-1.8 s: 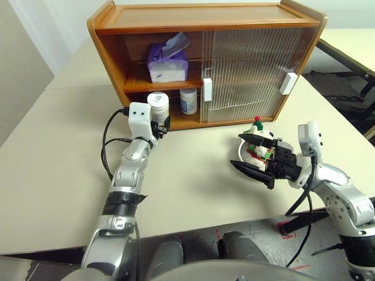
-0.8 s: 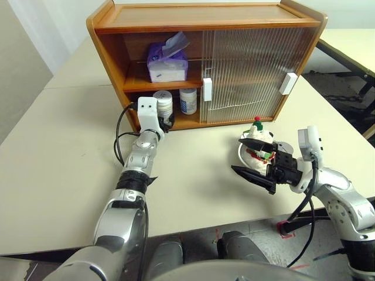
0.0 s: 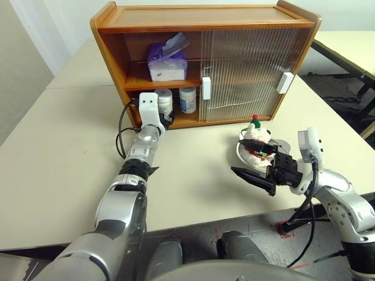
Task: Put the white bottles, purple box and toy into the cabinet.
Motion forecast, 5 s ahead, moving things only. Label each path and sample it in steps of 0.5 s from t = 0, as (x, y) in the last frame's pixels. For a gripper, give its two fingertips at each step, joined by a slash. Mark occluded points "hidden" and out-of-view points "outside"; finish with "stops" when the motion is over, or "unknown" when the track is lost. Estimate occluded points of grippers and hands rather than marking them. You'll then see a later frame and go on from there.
ribbed clear sliding door: (246, 77) (246, 77) (246, 77) (246, 77) (246, 77) (240, 77) (231, 77) (221, 77) (197, 77) (171, 78) (165, 78)
left gripper: (154, 110)/(174, 111) (149, 110)/(175, 112) (157, 114)/(180, 118) (191, 105)/(201, 108) (217, 93)/(221, 93) (215, 89)/(219, 90) (204, 88)/(208, 89) (193, 87)/(196, 88) (169, 89)/(173, 89) (145, 90)/(148, 91) (142, 95)/(146, 96)
right gripper: (238, 141)/(230, 167) (238, 141)/(231, 167) (239, 138)/(232, 163) (242, 133)/(235, 158) (243, 130)/(236, 156) (242, 131)/(236, 157) (241, 132)/(235, 158) (240, 133)/(234, 160) stops

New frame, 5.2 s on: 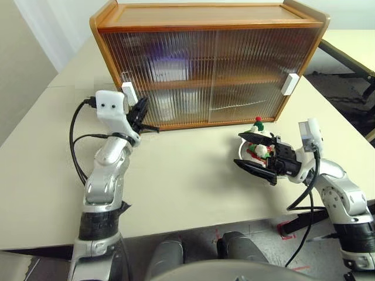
cracked ribbed clear sliding door: (255, 75) (255, 75) (255, 75) (255, 75) (255, 75) (255, 75) (250, 73) (239, 74) (223, 74) (210, 75) (198, 76)
left gripper: (144, 97)/(148, 98) (151, 126)/(171, 140) (149, 135)/(165, 153) (149, 137)/(163, 160) (152, 142)/(165, 169) (156, 148)/(167, 178) (161, 150)/(173, 180) (160, 152)/(173, 182) stops
right gripper: (238, 134)/(233, 160) (264, 116)/(255, 136) (310, 91)/(291, 102) (306, 90)/(299, 92) (304, 86)/(301, 87) (300, 80)/(298, 82) (293, 81)/(290, 83) (282, 81)/(279, 83) (267, 82)/(264, 85) (256, 81)/(254, 84) (245, 80)/(243, 82)

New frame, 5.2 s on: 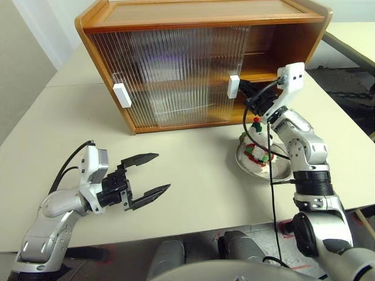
cracked ribbed clear sliding door: (193, 76) (178, 77) (170, 77) stops
white plush dog toy: (260, 149) (260, 149) (260, 149) (260, 149) (260, 149) (260, 149) (260, 149) (261, 150) (262, 141) (263, 115) (265, 83)
right gripper: (241, 80)/(238, 82) (227, 79)/(226, 81) (221, 77)/(219, 79) (235, 81)/(229, 86) (267, 98)/(253, 109) (271, 116)/(257, 124) (261, 124)/(248, 134) (257, 127)/(247, 134) (256, 117)/(253, 120) (263, 90)/(259, 93) (269, 58)/(265, 60)

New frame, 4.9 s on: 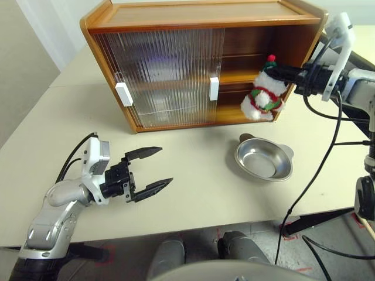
white plush dog toy: (264, 94) (260, 73) (254, 59) (252, 54) (250, 53) (250, 52) (251, 51) (252, 51) (253, 52) stops
right gripper: (268, 68)/(264, 71) (265, 47)/(262, 49) (261, 33)/(257, 35) (257, 28)/(253, 31) (252, 28)/(248, 30) (250, 28)/(246, 31) (271, 26)/(237, 35) (275, 25)/(241, 36) (276, 28)/(247, 45) (277, 42)/(255, 65) (295, 87)/(281, 102)

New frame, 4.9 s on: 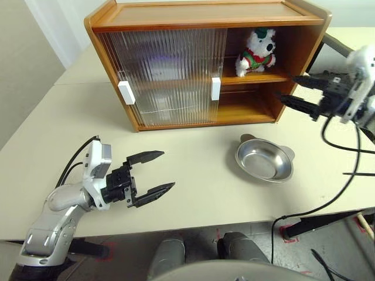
cracked ribbed clear sliding door: (171, 77) (167, 76) (167, 76) (167, 76) (167, 76) (170, 76) (166, 76) (166, 76) (163, 74) stops
steel bowl with ears: (262, 158) (262, 158) (262, 158) (262, 158) (262, 158) (261, 157) (263, 133) (256, 114) (246, 106) (245, 100) (243, 98)
left gripper: (164, 152)/(175, 183) (164, 153)/(175, 184) (165, 153)/(175, 184) (168, 158)/(177, 190) (169, 158)/(177, 192) (168, 155)/(177, 189) (169, 153)/(177, 187) (168, 156)/(176, 189) (169, 159)/(176, 193) (168, 159)/(176, 193) (168, 156)/(177, 189)
right gripper: (292, 78)/(277, 96) (310, 122)/(298, 127) (294, 142)/(289, 144) (285, 145)/(282, 144) (281, 147)/(279, 146) (281, 144)/(279, 143) (284, 119)/(282, 118) (280, 104)/(278, 104) (268, 98)/(266, 98) (268, 92)/(266, 93) (265, 93)/(263, 93)

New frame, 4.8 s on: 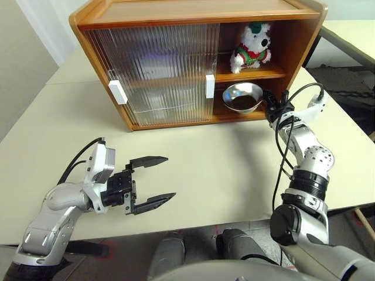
cracked ribbed clear sliding door: (163, 74) (163, 74) (163, 74) (163, 74) (163, 74) (163, 74) (163, 74) (163, 74) (163, 74) (166, 74) (176, 73)
left gripper: (168, 159)/(176, 193) (168, 153)/(178, 183) (168, 154)/(179, 184) (169, 155)/(180, 186) (170, 156)/(180, 187) (169, 156)/(180, 186) (166, 157)/(177, 187) stops
right gripper: (265, 91)/(263, 91) (265, 95)/(262, 96) (261, 94)/(259, 94) (257, 93)/(255, 91) (254, 98)/(251, 95) (247, 114)/(244, 113) (228, 122)/(226, 121) (215, 108)/(213, 108) (202, 94)/(200, 95) (198, 83)/(196, 84) (208, 79)/(206, 80)

